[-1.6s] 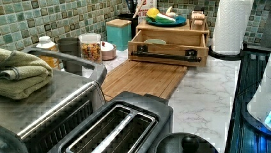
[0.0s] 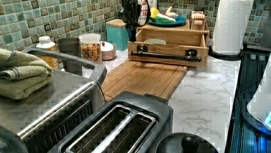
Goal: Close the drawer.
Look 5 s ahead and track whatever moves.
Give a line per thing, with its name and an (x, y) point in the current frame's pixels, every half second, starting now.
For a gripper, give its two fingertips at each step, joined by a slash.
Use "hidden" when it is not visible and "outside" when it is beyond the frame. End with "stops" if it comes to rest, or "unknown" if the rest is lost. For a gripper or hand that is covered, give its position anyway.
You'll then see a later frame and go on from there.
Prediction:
wooden drawer with black handle: (169, 48) (169, 48) (169, 48) (169, 48) (169, 48) (169, 47) (169, 46) (170, 43) (171, 40) stops
black robot gripper: (132, 40)/(133, 38) (133, 50)/(135, 49) (140, 56)/(143, 56) (147, 63)/(149, 63) (152, 71)/(155, 71) (163, 69)/(165, 69) (167, 66)/(169, 65) (168, 60)/(170, 60) (167, 54)/(170, 53) (167, 51)/(169, 50) (167, 50)/(169, 49)

